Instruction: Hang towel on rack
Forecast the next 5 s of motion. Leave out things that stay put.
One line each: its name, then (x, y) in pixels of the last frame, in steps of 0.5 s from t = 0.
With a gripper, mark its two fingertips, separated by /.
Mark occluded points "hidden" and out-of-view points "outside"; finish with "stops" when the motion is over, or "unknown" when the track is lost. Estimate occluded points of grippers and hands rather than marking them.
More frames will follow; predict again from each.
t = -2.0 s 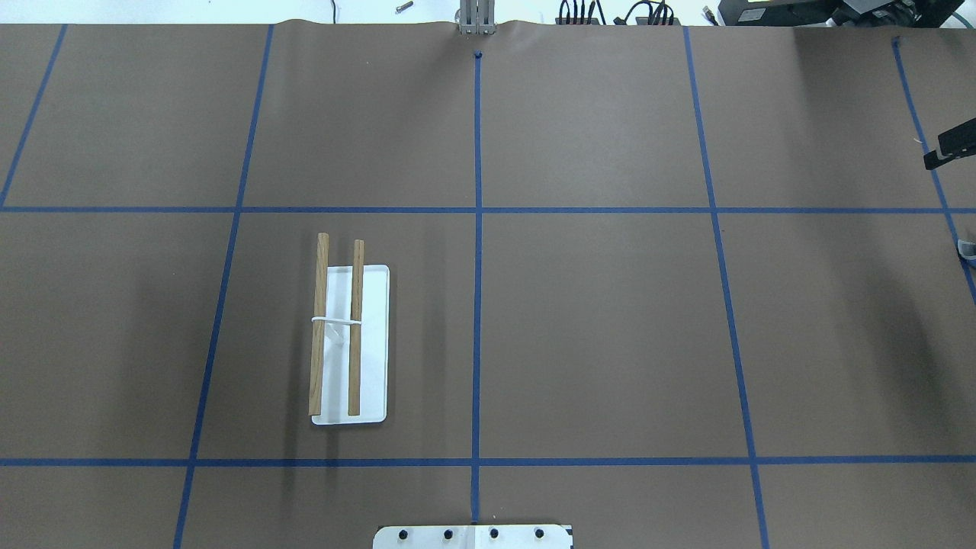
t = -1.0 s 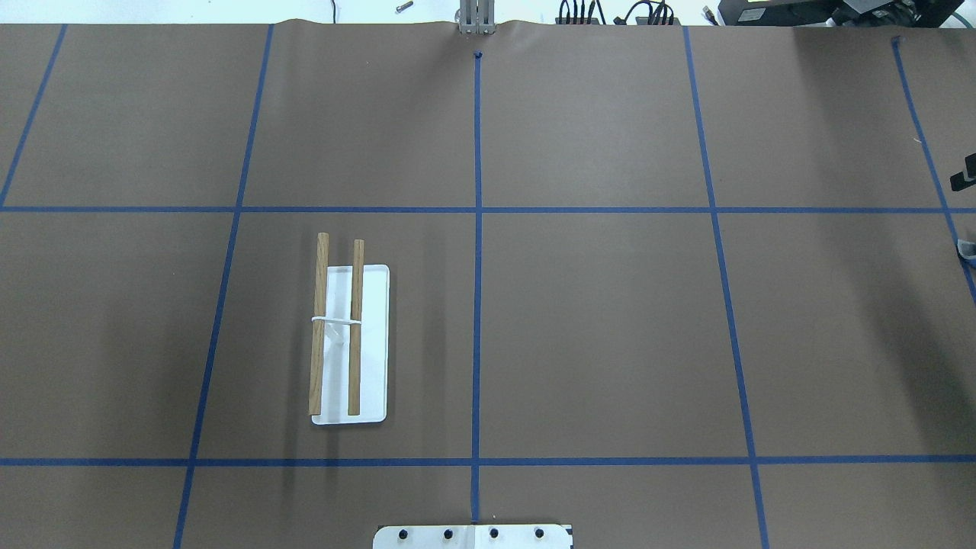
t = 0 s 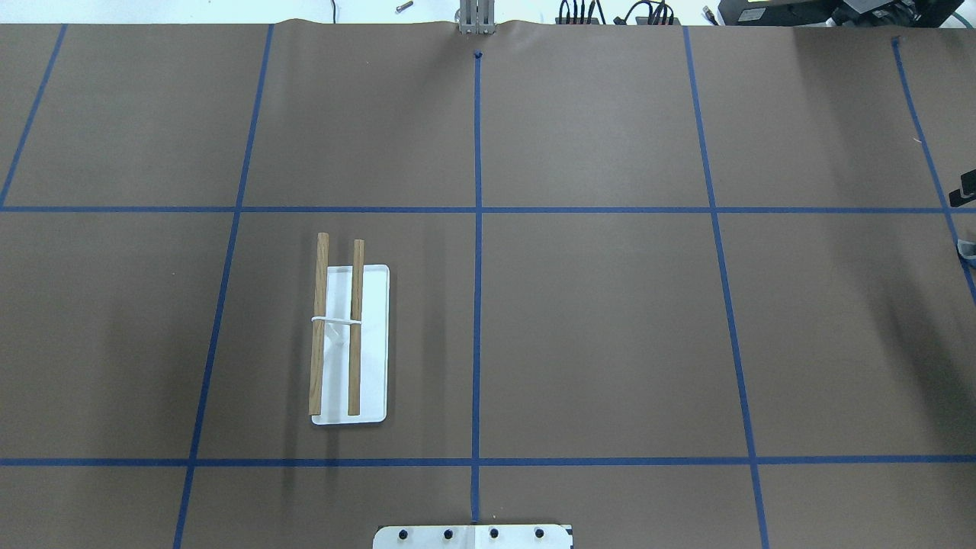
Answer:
robot's right gripper: (944, 215)/outside (963, 231)/outside outside outside outside outside outside outside outside outside outside

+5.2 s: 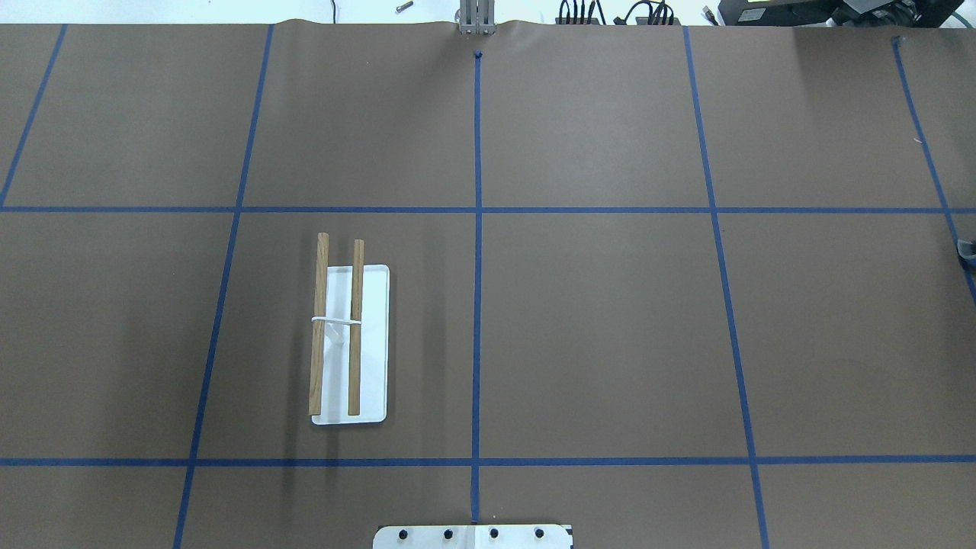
blue and grey towel: (968, 253) (968, 253) (968, 253) (968, 253) (965, 241) (956, 210) (939, 170) (844, 107) (704, 108) (617, 117) (547, 134)
robot's left gripper: outside outside outside outside outside outside outside outside/(2, 85) (48, 110)/(91, 80) (127, 122)/(166, 71) (218, 124)/(244, 45)
robot's right gripper: outside outside outside outside outside outside (965, 103)/(966, 104) (848, 45)/(849, 45) (714, 42)/(716, 43) (594, 51)/(596, 51) (537, 67)/(539, 66)

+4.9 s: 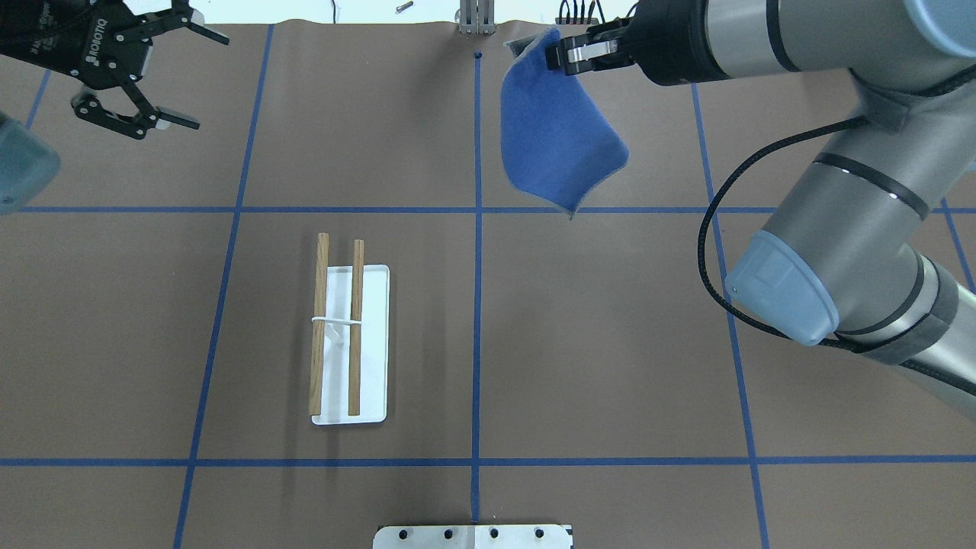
blue and grey towel: (555, 128) (522, 153) (492, 174) (481, 181) (468, 195) (458, 209) (458, 204) (452, 206) (440, 213) (422, 212) (412, 247)
robot's left gripper: (191, 122)/(220, 48) (304, 155)/(332, 73) (332, 165)/(359, 81) (372, 169)/(393, 83) (389, 178)/(408, 93) (394, 177)/(412, 92) (405, 180)/(420, 111) (415, 162)/(420, 141) (417, 153)/(417, 151) (410, 160)/(411, 158) (403, 208)/(404, 207)
robot's right gripper: (550, 59)/(552, 59) (512, 94)/(513, 93) (482, 115)/(484, 114) (467, 127)/(468, 125) (450, 143)/(451, 142) (437, 153)/(438, 151) (431, 148)/(432, 146) (431, 143)/(432, 141) (428, 145)/(453, 116) (487, 175)/(546, 122) (585, 178)/(648, 158)

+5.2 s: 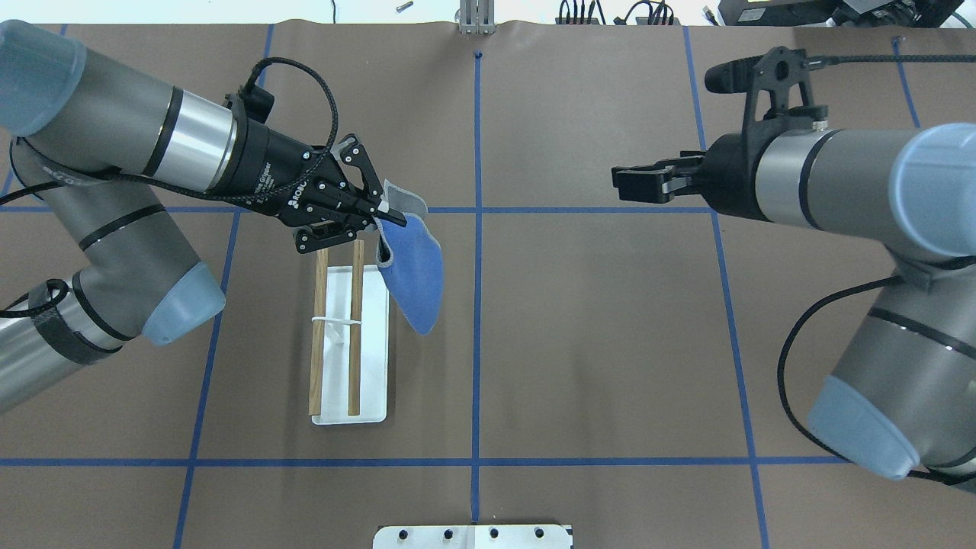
blue and grey towel: (410, 262) (351, 294) (343, 299) (322, 293) (317, 290) (347, 297) stops
robot's left gripper: (401, 225)/(401, 224) (339, 268)/(340, 267) (298, 273)/(298, 271) (265, 272)/(266, 271) (257, 275)/(258, 273) (230, 297)/(253, 254) (187, 257)/(210, 202) (93, 193)/(116, 149) outside/(28, 128) outside outside
robot's right gripper: (623, 176)/(685, 161) (704, 154)/(766, 148) (733, 145)/(794, 140) (739, 142)/(800, 138) (739, 141)/(800, 137) (740, 142)/(800, 138) (762, 137)/(821, 136) (840, 130)/(898, 133) (940, 168)/outside outside outside

